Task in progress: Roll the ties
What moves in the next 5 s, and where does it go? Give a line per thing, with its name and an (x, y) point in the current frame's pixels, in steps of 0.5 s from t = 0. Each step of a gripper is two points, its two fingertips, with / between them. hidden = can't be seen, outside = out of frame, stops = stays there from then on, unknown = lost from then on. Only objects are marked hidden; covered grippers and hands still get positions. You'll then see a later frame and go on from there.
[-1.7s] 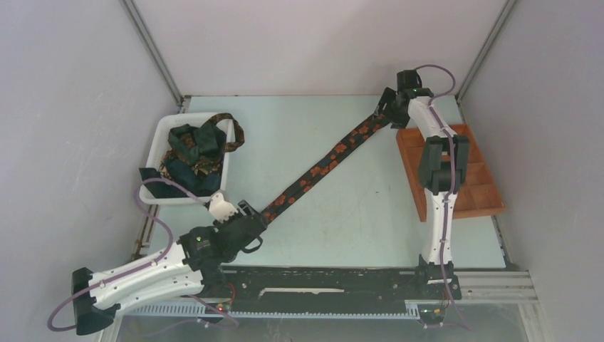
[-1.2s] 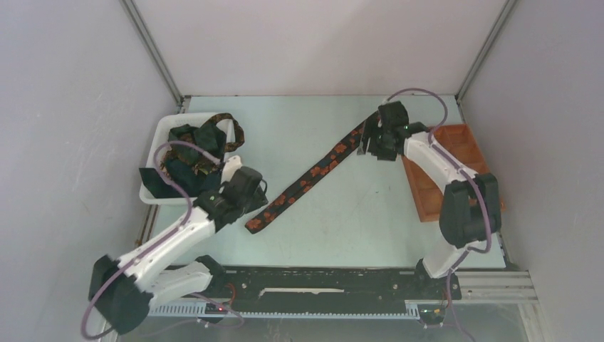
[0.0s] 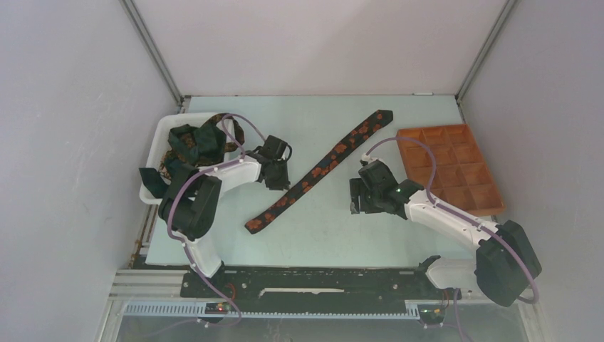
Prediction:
robot's left gripper: (284, 188)/(288, 188) (287, 191)/(291, 191) (264, 184)/(287, 181) (233, 210)/(254, 201) (240, 228)/(254, 220) (244, 232)/(254, 226) (250, 227)/(250, 227) (248, 228)/(253, 224) (240, 235)/(251, 221) (243, 230)/(247, 223) (249, 226)/(250, 225)
robot's right gripper: (352, 208)/(370, 207) (353, 209)/(371, 208) (351, 208)/(369, 206) (340, 207)/(357, 205) (331, 210)/(348, 207) (330, 211)/(346, 209) (323, 210)/(339, 208) (284, 211)/(298, 206) (281, 212)/(294, 207) stops

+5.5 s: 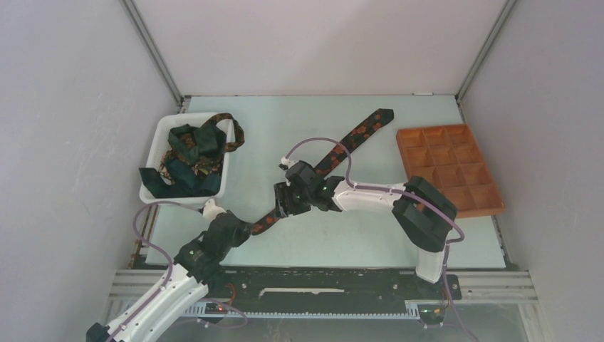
robot's left gripper: (251, 225)/(251, 225) (245, 222)/(245, 222) (243, 223)/(243, 223) (243, 225)/(243, 225) (245, 223)/(245, 223) (246, 221)/(246, 221) (248, 218)/(248, 218) (250, 216)/(250, 216) stops
robot's right gripper: (275, 216)/(287, 212) (254, 209)/(262, 207) (257, 222)/(259, 221) (257, 227)/(258, 226) (255, 227)/(256, 226) (252, 228)/(253, 227) (254, 224)/(255, 224) (262, 221)/(263, 221) (270, 215)/(272, 215) (261, 216)/(267, 214) (259, 217)/(266, 215)

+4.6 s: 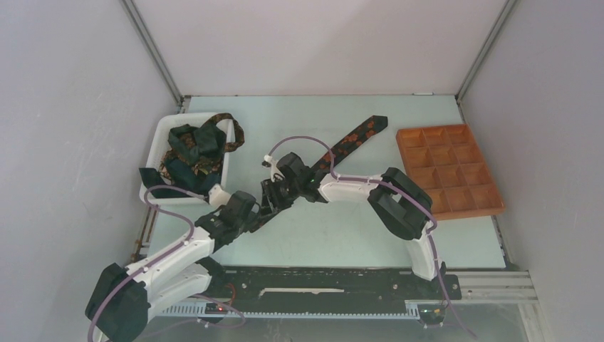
robot's left gripper: (252, 217)/(254, 214) (251, 216)/(252, 215) (251, 214)/(251, 214) (247, 217)/(255, 207) (243, 221)/(251, 213) (244, 233)/(252, 224) (248, 230)/(253, 223) (251, 227)/(251, 227) (249, 226)/(249, 226) (245, 226)/(245, 226) (243, 226)/(243, 226)
robot's right gripper: (260, 215)/(266, 213) (259, 218)/(266, 216) (257, 219)/(261, 217) (260, 219)/(261, 219) (262, 220)/(262, 220) (262, 220)/(262, 220) (262, 220)/(262, 220) (261, 220)/(261, 220) (259, 216)/(265, 214) (252, 215)/(252, 214) (253, 221)/(253, 221)

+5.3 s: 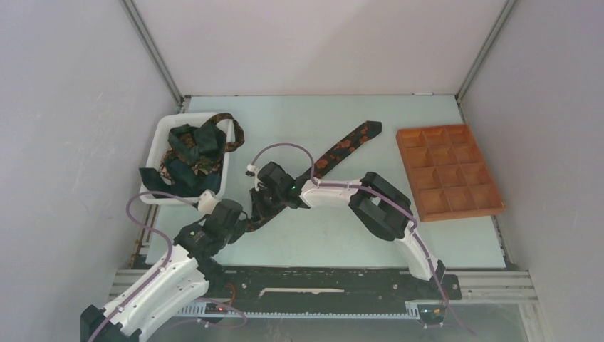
robot's left gripper: (244, 225)/(244, 225) (245, 225)/(245, 225) (251, 220)/(251, 220) (256, 217)/(256, 217) (259, 217)/(259, 217) (258, 216)/(263, 212) (257, 216)/(263, 212) (260, 213)/(260, 213) (259, 215)/(259, 215) (258, 216)/(258, 216) (242, 223)/(257, 211)
robot's right gripper: (252, 222)/(252, 222) (250, 225)/(250, 225) (254, 223)/(254, 223) (260, 220)/(260, 220) (273, 210)/(273, 210) (272, 211)/(272, 211) (266, 210)/(269, 209) (263, 210)/(268, 209) (260, 211)/(266, 210) (262, 215)/(263, 214) (263, 215)/(264, 215)

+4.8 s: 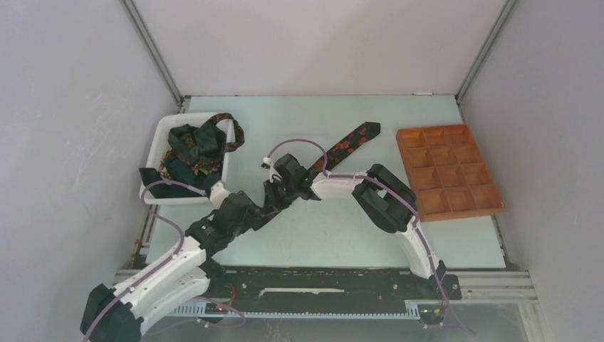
robot's left gripper: (248, 220)/(261, 209) (240, 232)/(254, 220) (246, 228)/(254, 219) (248, 226)/(254, 218) (253, 220)/(253, 220) (248, 222)/(248, 222) (245, 226)/(245, 226) (245, 227)/(245, 227) (246, 224)/(246, 224) (250, 220)/(250, 220) (253, 218)/(253, 218)
robot's right gripper: (263, 215)/(263, 215) (264, 215)/(264, 215) (265, 214)/(265, 214) (265, 214)/(265, 214) (265, 214)/(266, 214) (266, 207)/(271, 206) (257, 218)/(258, 217) (257, 224)/(257, 223) (255, 226)/(256, 225) (255, 225)/(256, 225) (262, 217)/(264, 216)

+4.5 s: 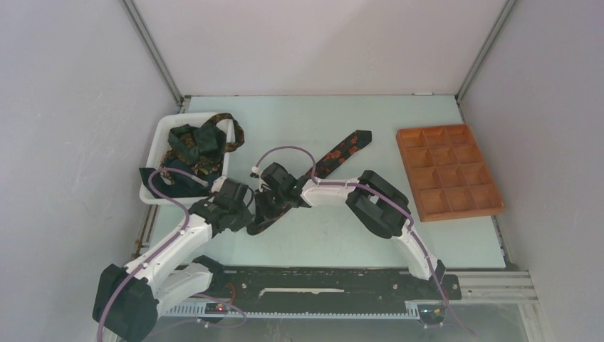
robot's left gripper: (249, 220)/(249, 220) (253, 218)/(253, 218) (255, 217)/(255, 217) (259, 216)/(261, 214) (262, 214)/(270, 210) (260, 216)/(267, 211) (260, 215)/(264, 213) (261, 216)/(261, 216) (260, 215)/(260, 215) (259, 217)/(260, 216) (259, 224)/(269, 218)
robot's right gripper: (255, 225)/(255, 225) (261, 219)/(263, 219) (274, 203)/(276, 203) (280, 200)/(282, 200) (279, 200)/(281, 200) (273, 204)/(275, 204) (268, 208)/(273, 207) (266, 212)/(271, 212) (267, 220)/(270, 219) stops

